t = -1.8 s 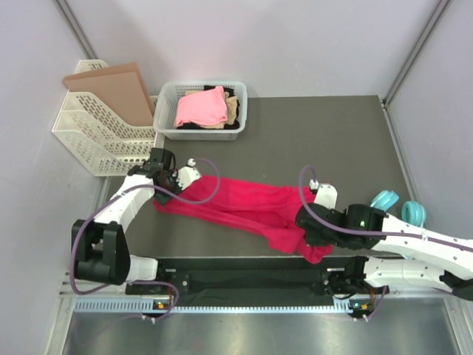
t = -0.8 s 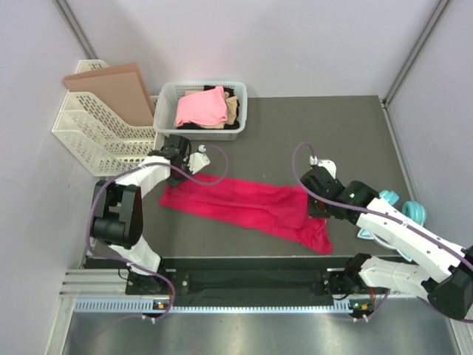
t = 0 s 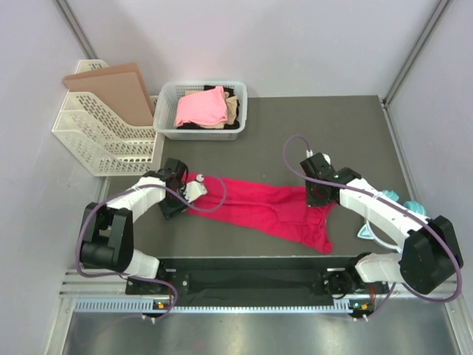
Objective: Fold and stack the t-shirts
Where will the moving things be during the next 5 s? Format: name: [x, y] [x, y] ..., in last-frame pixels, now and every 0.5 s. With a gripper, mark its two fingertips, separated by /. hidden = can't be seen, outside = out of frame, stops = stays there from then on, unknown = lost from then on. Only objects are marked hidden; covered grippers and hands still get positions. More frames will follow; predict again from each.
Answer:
robot's left gripper: [165, 207]/[170, 217] [172, 189]/[178, 198] [175, 196]/[180, 204] [175, 187]/[181, 194] [176, 183]/[181, 190] [174, 186]/[179, 193] [175, 175]/[182, 181] [171, 199]/[178, 207] [163, 198]/[169, 205] [160, 182]/[168, 189] [174, 191]/[181, 196]
robot's right gripper: [313, 203]/[313, 203] [313, 205]/[313, 205] [314, 205]/[314, 205] [313, 206]/[313, 206] [313, 206]/[313, 206] [313, 206]/[313, 206] [315, 204]/[315, 204] [302, 187]/[324, 187] [298, 200]/[316, 203] [296, 219]/[313, 222] [297, 223]/[314, 227]

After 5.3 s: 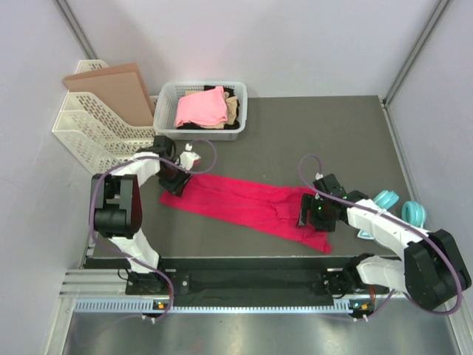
red t-shirt: [256, 206] [256, 206] [256, 205] [256, 205] [256, 205] [256, 205] [256, 205] [256, 204] [257, 200] [262, 188] [272, 182]
robot's left gripper: [175, 191]/[181, 196] [169, 198]/[175, 204] [170, 212]/[176, 218] [167, 200]/[174, 206] [168, 182]/[174, 188] [172, 188]/[178, 194] [175, 193]/[181, 198] [177, 198]/[184, 204] [183, 204]/[189, 211] [197, 208]/[203, 214] [195, 199]/[202, 203]
robot's right gripper: [298, 226]/[315, 229] [302, 219]/[319, 221] [314, 193]/[331, 194] [312, 181]/[330, 184] [298, 222]/[315, 226] [299, 225]/[316, 230] [299, 222]/[319, 227] [300, 221]/[320, 226] [310, 212]/[328, 218] [318, 191]/[335, 194] [325, 175]/[342, 179]

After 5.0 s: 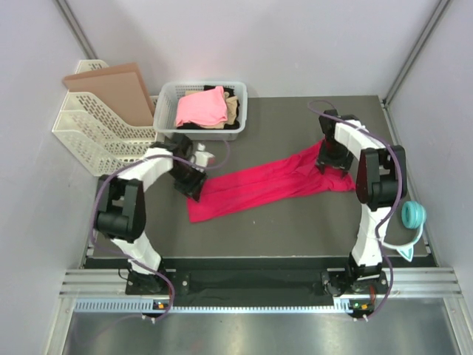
red t-shirt: [272, 182] [272, 183] [272, 183] [272, 183] [272, 183] [271, 183] [264, 185] [244, 187] [250, 185] [259, 184] [263, 183]
robot's left gripper: [191, 197]/[198, 201] [183, 202]/[191, 204] [186, 205]/[194, 206] [185, 205]/[194, 204] [190, 204]/[198, 202] [195, 203]/[195, 203] [178, 202]/[178, 202] [158, 204]/[158, 204] [179, 189]/[179, 189] [203, 180]/[203, 180] [235, 184]/[235, 184]
robot's right gripper: [324, 174]/[342, 178] [319, 159]/[340, 162] [321, 164]/[344, 168] [322, 169]/[345, 173] [315, 175]/[337, 178] [313, 178]/[334, 181] [315, 179]/[336, 182] [315, 181]/[336, 184] [317, 186]/[338, 188] stops

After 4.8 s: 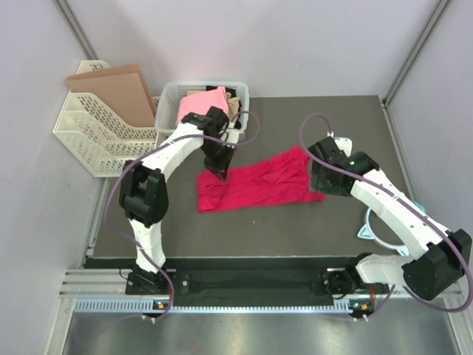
red t-shirt: [262, 183] [265, 183] [265, 183] [265, 183] [265, 183] [265, 183] [265, 183] [241, 186] [216, 189] [224, 187] [228, 186]
robot's left gripper: [225, 181]/[225, 181] [244, 181]/[244, 181] [252, 182]/[260, 186] [222, 174]/[234, 177] [203, 197]/[213, 197] [202, 198]/[211, 197] [212, 196]/[216, 196] [196, 193]/[196, 193] [161, 196]/[161, 196] [190, 180]/[190, 180] [215, 182]/[215, 182]
robot's right gripper: [318, 188]/[339, 191] [319, 188]/[339, 191] [318, 189]/[339, 192] [319, 191]/[339, 194] [319, 192]/[340, 195] [319, 192]/[340, 195] [315, 193]/[336, 196] stops

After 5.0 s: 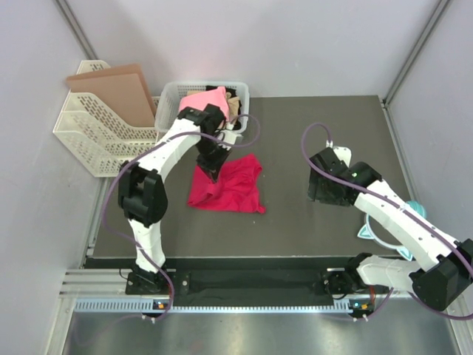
red t-shirt: [228, 186] [232, 187] [235, 187] [237, 187] [237, 187] [237, 187] [237, 187] [237, 187] [237, 188] [234, 191] [255, 171]
robot's left gripper: [215, 182]/[215, 182] [240, 190]/[240, 190] [248, 187]/[249, 187] [252, 173]/[263, 182] [219, 190]/[231, 196] [242, 188]/[251, 195] [261, 199]/[268, 206] [262, 207]/[269, 212] [262, 207]/[269, 212] [259, 207]/[266, 213] [242, 147]/[253, 161]
robot's right gripper: [314, 197]/[335, 200] [315, 197]/[336, 200] [317, 200]/[338, 203] [317, 206]/[338, 209] [294, 195]/[318, 197] [270, 160]/[288, 166] [260, 157]/[276, 163] [242, 168]/[256, 172] [241, 173]/[251, 178] [240, 182]/[242, 183] [251, 176]/[252, 176]

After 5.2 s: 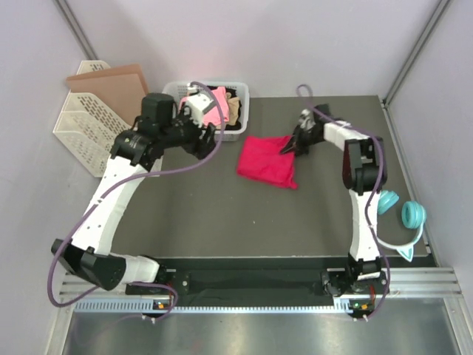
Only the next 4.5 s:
red t-shirt: [268, 160] [325, 138] [351, 135] [363, 129] [363, 129] [364, 137] [364, 137] [364, 137] [360, 126] [360, 122]
robot's left gripper: [205, 133]/[219, 146] [181, 168]/[195, 177] [174, 168]/[188, 176] [166, 172]/[180, 178] [166, 168]/[179, 173] [168, 167]/[181, 172] [168, 169]/[181, 174] [169, 170]/[182, 175] stops
robot's right gripper: [281, 155]/[281, 155] [344, 140]/[344, 140] [371, 142]/[372, 142] [385, 128]/[385, 128] [373, 124]/[382, 142] [371, 131]/[387, 149] [360, 129]/[377, 141] [350, 141]/[368, 151] [345, 126]/[360, 138] [338, 116]/[355, 129]

